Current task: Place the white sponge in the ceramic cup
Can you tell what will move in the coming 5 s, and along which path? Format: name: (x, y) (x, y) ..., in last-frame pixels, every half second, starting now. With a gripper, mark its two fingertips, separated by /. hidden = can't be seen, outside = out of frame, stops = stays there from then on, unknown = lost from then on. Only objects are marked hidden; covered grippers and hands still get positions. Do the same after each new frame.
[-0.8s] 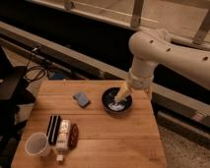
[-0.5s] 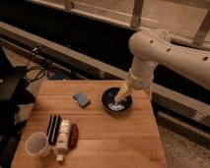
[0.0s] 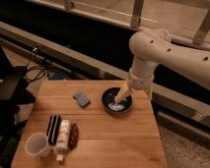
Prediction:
robot's right gripper: (121, 103)/(147, 100) (121, 103)/(147, 100) (121, 103)/(147, 100) (114, 101)/(140, 98) (106, 98)/(132, 93) (101, 93)/(125, 89) (93, 90)/(116, 84) (89, 89)/(112, 83) (89, 88)/(112, 82) (87, 75)/(109, 72) (83, 74)/(104, 73)

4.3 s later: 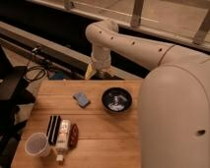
robot's right gripper: (89, 80)/(111, 76) (85, 72)/(106, 71) (82, 76)/(102, 74) (78, 81)/(98, 79) (75, 84)/(94, 82) (74, 86)/(93, 83) (71, 88)/(91, 84) (71, 93)/(90, 89) (70, 94)/(88, 91) (69, 95)/(87, 91) (72, 98)/(90, 95)

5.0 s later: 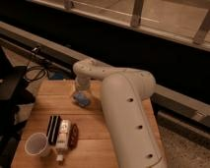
grey-blue sponge: (82, 100) (77, 98) (73, 97) (69, 95) (65, 94) (60, 92) (56, 91) (52, 89) (47, 88) (43, 86) (39, 85)
robot's right gripper: (72, 98)/(90, 95) (72, 102)/(89, 98) (75, 101)/(88, 98) (75, 100)/(87, 98) (78, 97)/(82, 96) (77, 92)/(81, 92) (75, 89)/(78, 88) (67, 85)/(70, 83) (58, 83)/(62, 81) (43, 84)/(47, 82) (32, 84)/(37, 81)

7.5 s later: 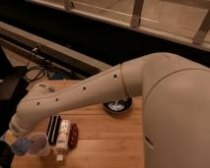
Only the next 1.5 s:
grey-blue sponge: (22, 146) (29, 147) (33, 144) (35, 143)
robot's right gripper: (14, 141)/(19, 137) (21, 141)/(26, 137) (21, 142)/(35, 130) (18, 146)/(41, 126)

